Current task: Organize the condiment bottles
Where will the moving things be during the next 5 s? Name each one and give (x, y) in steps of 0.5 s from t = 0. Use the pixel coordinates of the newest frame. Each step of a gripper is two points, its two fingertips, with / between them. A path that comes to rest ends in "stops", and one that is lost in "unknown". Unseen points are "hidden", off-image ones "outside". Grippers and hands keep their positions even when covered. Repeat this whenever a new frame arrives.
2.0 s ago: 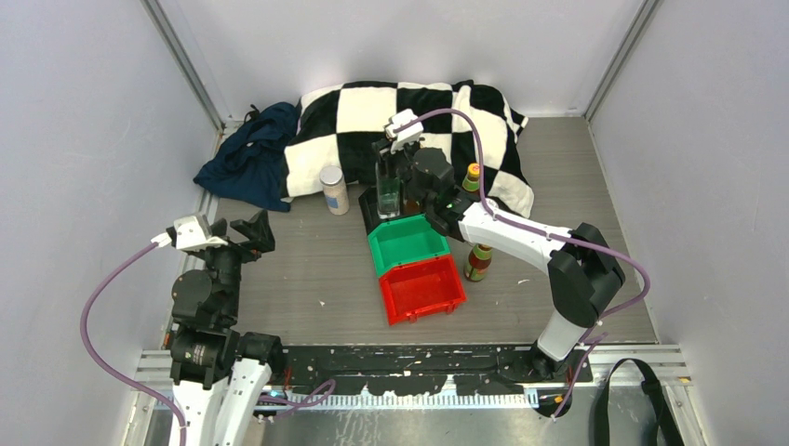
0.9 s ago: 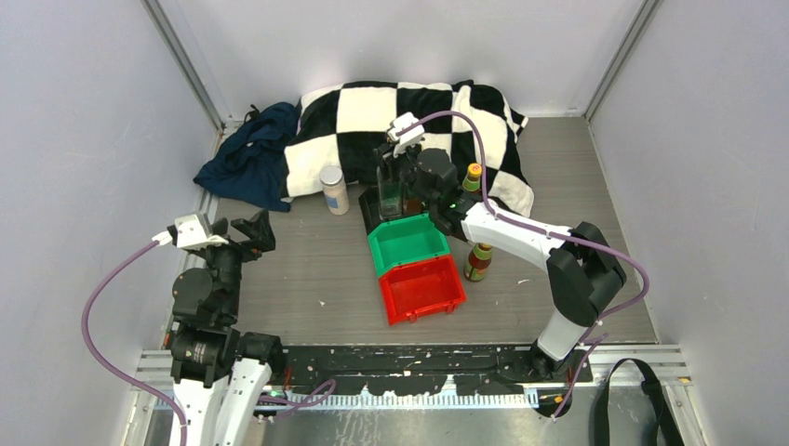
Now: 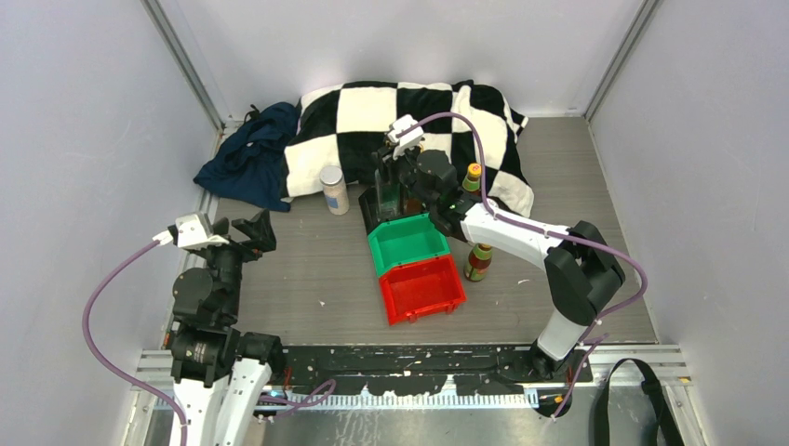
robot's left gripper: (227, 217)/(264, 208) (227, 217)/(264, 208) (227, 217)/(264, 208) (227, 217)/(264, 208) (228, 217)/(265, 208) (228, 217)/(265, 208) (231, 215)/(269, 206) (232, 214)/(270, 205) (235, 213)/(273, 205) (237, 213)/(275, 205) (242, 212)/(280, 204)
robot's right gripper: (375, 153)/(388, 145) (374, 154)/(387, 147) (374, 154)/(387, 147) (374, 154)/(387, 147) (367, 153)/(389, 141) (363, 158)/(389, 143) (361, 149)/(391, 131) (362, 145)/(393, 126) (359, 142)/(390, 122) (369, 127)/(400, 112) (374, 99)/(406, 86)

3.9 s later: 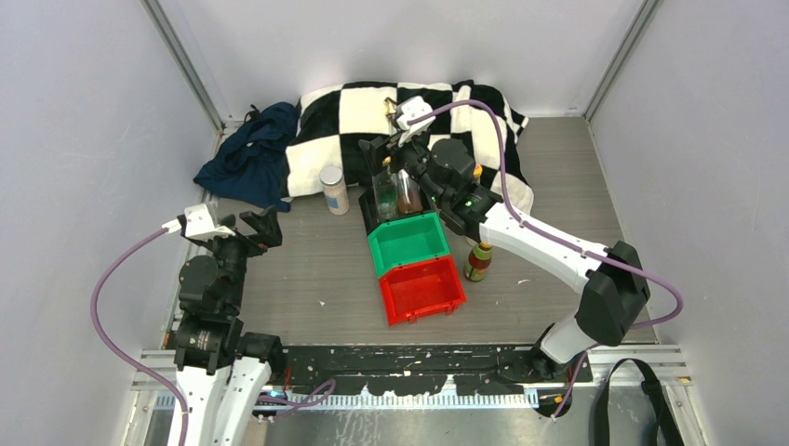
robot's left gripper: (234, 214)/(272, 205) (237, 213)/(275, 205) (240, 213)/(277, 204) (243, 208)/(280, 201) (244, 199)/(282, 193) (246, 199)/(284, 193) (248, 198)/(285, 193) (250, 199)/(287, 194) stops
robot's right gripper: (360, 142)/(392, 122) (364, 137)/(395, 120) (372, 109)/(405, 95) (392, 63)/(423, 54) (392, 108)/(415, 99) (399, 127)/(412, 120) (395, 127)/(404, 120) (388, 132)/(396, 126) (375, 143)/(382, 136) (368, 153)/(376, 144) (362, 159)/(370, 148)

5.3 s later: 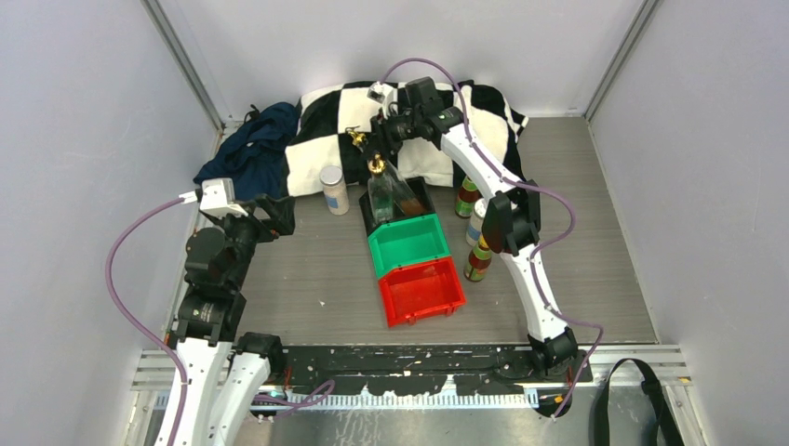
gold-spout glass bottle with brown liquid: (396, 184) (399, 184) (401, 185) (404, 186) (407, 187) (410, 187) (413, 188) (414, 190) (418, 191) stops
red bin: (422, 291) (417, 292) (413, 293) (409, 294) (405, 295) (401, 295) (397, 296) (393, 298) stops
robot's right gripper: (360, 158)/(365, 152) (357, 159)/(362, 152) (365, 158)/(371, 151) (371, 154)/(377, 147) (377, 151)/(384, 144) (389, 156)/(397, 147) (401, 163)/(409, 154) (404, 174)/(413, 165) (410, 179)/(419, 170) (408, 177)/(429, 160) (412, 171)/(439, 155)

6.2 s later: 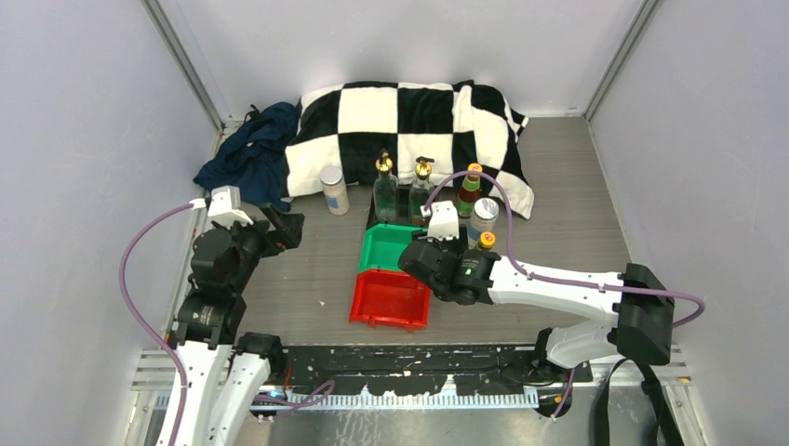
gold-spout glass bottle with brown liquid: (420, 192) (419, 191) (418, 189) (417, 188) (416, 187) (415, 185) (414, 184) stops
red bin: (391, 299) (393, 298) (396, 297) (399, 295) (401, 294) (404, 293) (406, 291) (409, 290) stops
robot's left gripper: (269, 221)/(301, 214) (268, 222)/(299, 215) (267, 222)/(299, 216) (267, 222)/(299, 216) (267, 222)/(298, 216) (267, 222)/(298, 216) (267, 222)/(298, 216) (267, 222)/(299, 216) (264, 218)/(296, 210) (263, 194)/(299, 185) (275, 183)/(311, 174)
robot's right gripper: (428, 250)/(454, 246) (424, 257)/(443, 256) (428, 257)/(439, 256) (434, 254)/(441, 253) (440, 251)/(444, 250) (441, 245)/(446, 244) (434, 238)/(439, 236) (428, 238)/(450, 232) (432, 228)/(457, 222) (432, 200)/(461, 195) (442, 173)/(480, 170)

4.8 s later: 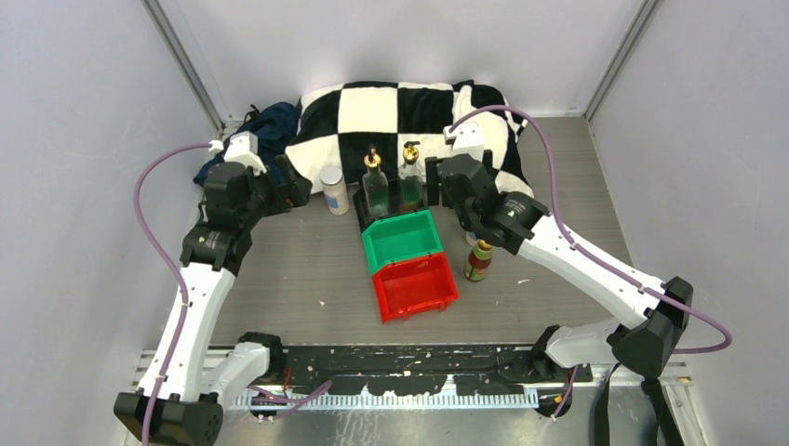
sauce bottle with yellow cap: hidden (469, 193) (469, 193) (469, 193) (469, 193) (469, 193) (469, 193) (475, 192) (466, 188) (454, 194) (440, 208)
robot's right gripper: (436, 182)/(471, 177) (461, 160)/(498, 160) (461, 159)/(489, 161) (462, 159)/(486, 161) (465, 163)/(489, 165) (470, 170)/(484, 172) (470, 170)/(484, 171) (474, 168)/(490, 169) (471, 162)/(486, 162) (451, 172)/(467, 169) (434, 187)/(450, 181)

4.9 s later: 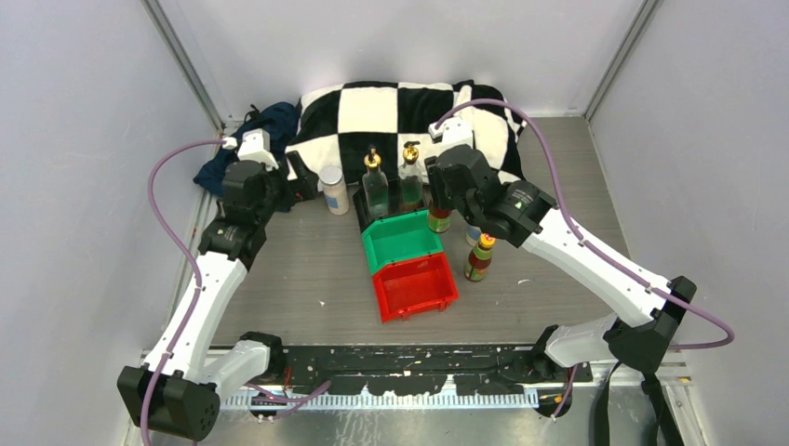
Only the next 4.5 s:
sauce bottle with yellow cap: (441, 207) (433, 215) (427, 220) (422, 222) stops
robot's left gripper: (280, 182)/(315, 175) (280, 182)/(315, 175) (281, 183)/(315, 175) (281, 183)/(315, 175) (281, 183)/(316, 176) (281, 184)/(316, 176) (282, 184)/(316, 176) (282, 184)/(317, 177) (283, 186)/(318, 178) (300, 186)/(334, 183)
robot's right gripper: (436, 185)/(452, 180) (425, 196)/(441, 189) (418, 203)/(434, 196) (412, 204)/(427, 197) (408, 209)/(423, 202) (408, 209)/(422, 202) (413, 214)/(427, 207) (412, 214)/(428, 207) (406, 205)/(432, 195) (455, 192)/(487, 187)

